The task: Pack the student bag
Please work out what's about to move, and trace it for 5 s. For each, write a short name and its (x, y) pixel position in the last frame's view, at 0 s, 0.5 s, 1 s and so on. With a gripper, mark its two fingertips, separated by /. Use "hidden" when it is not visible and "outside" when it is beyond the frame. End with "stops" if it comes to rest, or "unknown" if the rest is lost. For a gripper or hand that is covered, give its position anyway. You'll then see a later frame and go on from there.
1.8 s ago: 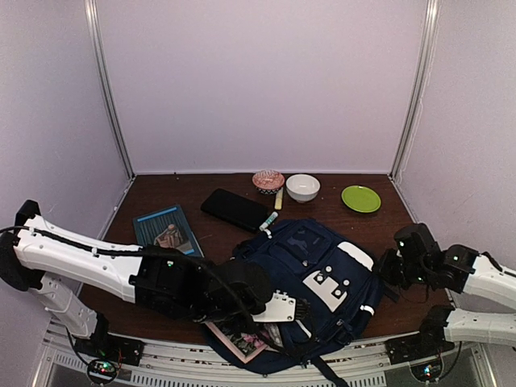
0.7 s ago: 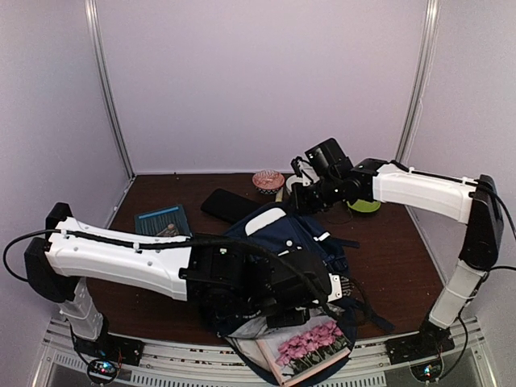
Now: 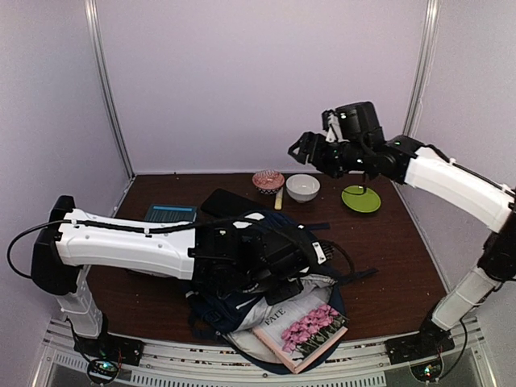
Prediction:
navy backpack: (262, 286) (261, 283) (260, 280) (260, 278) (260, 277) (256, 271) (249, 263) (241, 254) (235, 250) (240, 262) (242, 258)
book with pink flowers: (296, 327) (295, 314) (295, 301) (295, 294) (296, 290) (287, 282) (270, 270) (253, 256) (236, 253) (247, 269) (264, 261)
teal Humor book: (165, 232) (162, 239) (158, 246) (156, 248) (156, 248) (155, 247) (150, 243) (146, 240) stops
left gripper: (278, 300)/(283, 298) (280, 283)/(285, 281) (283, 267)/(288, 264) (285, 259)/(290, 257) (284, 257)/(289, 254) (281, 250)/(286, 247) (277, 247)/(282, 245) (272, 243)/(276, 241) (267, 242)/(272, 239) (271, 250)/(276, 248) (264, 235)/(269, 232)
right gripper: (289, 150)/(300, 162) (306, 204)/(317, 218) (324, 259)/(333, 273) (330, 280)/(338, 294) (331, 275)/(337, 287) (322, 267)/(327, 278) (304, 256)/(309, 266) (290, 242)/(295, 252) (273, 240)/(278, 249) (276, 256)/(281, 266) (289, 248)/(294, 259)

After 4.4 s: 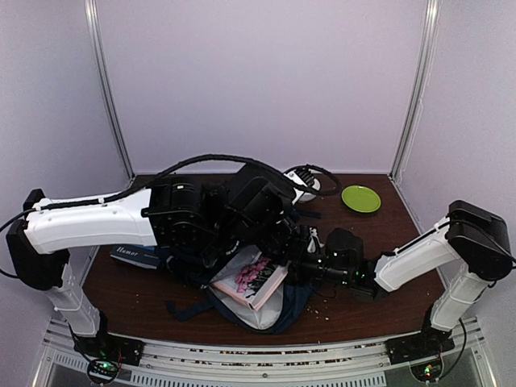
navy backpack: (239, 262) (242, 258) (244, 254) (240, 248) (240, 250) (243, 252) (242, 254) (233, 256) (222, 260) (229, 265) (230, 263)
book with pink flowers: (245, 270) (262, 262) (278, 254) (313, 248) (296, 251) (277, 252) (253, 250) (235, 248) hidden hidden (234, 263)
teal Humor book: (145, 240) (145, 240) (145, 240) (145, 240) (145, 240) (145, 240) (145, 240) (140, 241) (131, 242) stops
left gripper: (272, 252)/(277, 250) (265, 237)/(270, 234) (258, 221)/(263, 219) (258, 215)/(263, 213) (261, 219)/(265, 217) (261, 222)/(266, 220) (258, 224)/(263, 222) (250, 232)/(255, 229) (241, 240)/(246, 238) (241, 232)/(246, 229) (239, 223)/(244, 221)
right gripper: (274, 257)/(279, 267) (287, 249)/(293, 260) (301, 240)/(306, 252) (339, 233)/(345, 246) (319, 236)/(325, 248) (299, 235)/(305, 247) (276, 233)/(281, 245) (251, 232)/(256, 243) (237, 234)/(241, 244) (245, 233)/(250, 247) (261, 223)/(268, 245)

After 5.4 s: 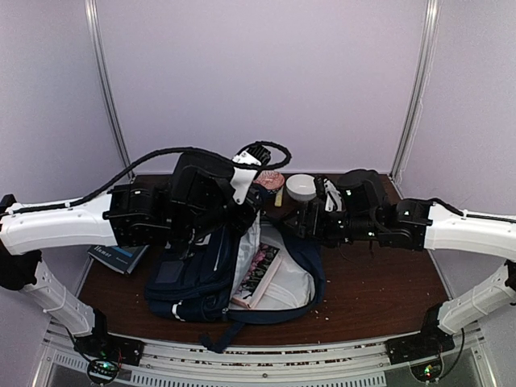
navy backpack: (232, 266) (232, 268) (230, 272) (226, 275) (221, 278) (215, 281) (203, 280) (195, 278) stops
book with pink flowers: (235, 270) (232, 274) hidden hidden hidden (206, 270) (194, 270) (185, 270) stops
teal Humor book: (129, 243) (129, 243) (129, 243) (129, 241) (130, 236) (131, 231) (130, 227) stops
left gripper: (244, 229)/(248, 227) (246, 231)/(251, 229) (244, 237)/(249, 235) (237, 244)/(242, 242) (217, 255)/(223, 251) (197, 266)/(203, 260) (171, 278)/(178, 272) (156, 285)/(164, 279) (150, 288)/(160, 279) (154, 279)/(167, 265) (174, 280)/(192, 262)
right gripper: (280, 218)/(289, 235) (261, 262)/(265, 269) (250, 260)/(253, 266) (248, 252)/(251, 260) (268, 234)/(271, 244) (288, 216)/(291, 229) (265, 208)/(271, 217) (244, 206)/(252, 213) (245, 206)/(254, 213) (247, 195)/(257, 206) (249, 203)/(256, 217)

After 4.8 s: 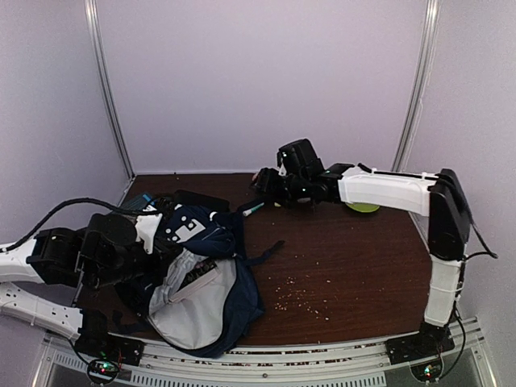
navy backpack: (195, 280) (197, 280) (199, 281) (205, 281) (224, 284) stops
left gripper: (165, 266)/(179, 250) (184, 298)/(206, 276) (195, 295)/(218, 273) (179, 245)/(198, 230) (112, 222)/(127, 208) (124, 206)/(144, 197) (135, 201)/(158, 200) (135, 213)/(153, 228) (134, 216)/(152, 232) (132, 219)/(144, 231) (131, 216)/(138, 226)
right gripper: (251, 185)/(260, 199) (246, 224)/(252, 238) (247, 250)/(252, 261) (260, 264)/(266, 271) (285, 271)/(290, 277) stops

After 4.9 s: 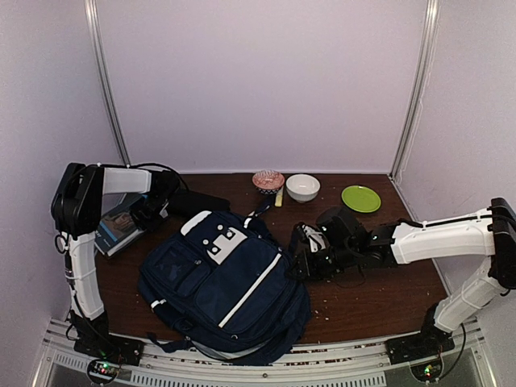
teal Humor book: (127, 222) (121, 213) (121, 180) (202, 178) (245, 179) (261, 180) (269, 184) (277, 187) (314, 189) (359, 189) (366, 208)
left gripper: (132, 218)/(139, 228) (126, 202)/(131, 211) (125, 179)/(130, 189) (191, 185)/(193, 198) (231, 192)/(233, 207) (246, 194)/(247, 210) (253, 197)/(253, 214) (251, 191)/(250, 218) (239, 252)/(250, 266) (226, 330)/(252, 324) (253, 343)/(278, 336)
right gripper: (287, 271)/(292, 277) (287, 269)/(293, 277) (285, 244)/(287, 258) (313, 205)/(326, 228) (325, 189)/(332, 219) (327, 177)/(327, 211) (308, 171)/(313, 200) (309, 181)/(314, 197) (341, 187)/(346, 201) (380, 192)/(384, 206) (387, 210)/(392, 223)

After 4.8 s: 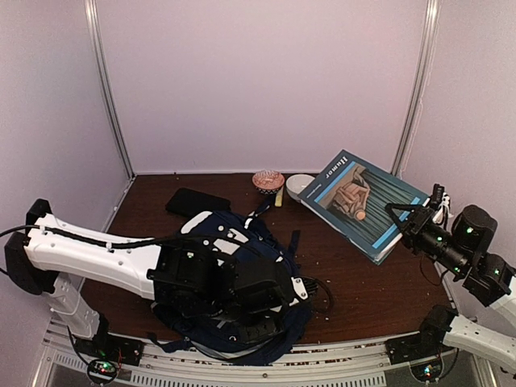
navy backpack: (224, 285) (224, 285) (224, 285) (224, 285) (226, 285) (226, 284) (228, 278) (237, 272) (238, 268) (241, 268) (244, 270)
teal Humor book: (364, 205) (369, 213) (374, 222) (374, 222) (372, 228) (362, 244) (354, 256) (336, 263) (310, 266) (281, 258) (248, 254)
left gripper: (250, 343)/(276, 335) (257, 343)/(281, 336) (264, 343)/(285, 338) (273, 348)/(284, 345) (261, 323)/(267, 321) (231, 273)/(237, 270) (234, 252)/(240, 249) (254, 244)/(259, 241) (259, 238)/(264, 234) (264, 239)/(269, 236) (265, 243)/(270, 240)
right gripper: (385, 206)/(390, 219) (390, 216)/(395, 228) (395, 224)/(400, 236) (396, 224)/(401, 237) (394, 230)/(398, 242) (388, 244)/(392, 255) (389, 254)/(394, 264) (372, 257)/(377, 267) (341, 256)/(347, 266) (307, 248)/(313, 258) (274, 242)/(283, 257)

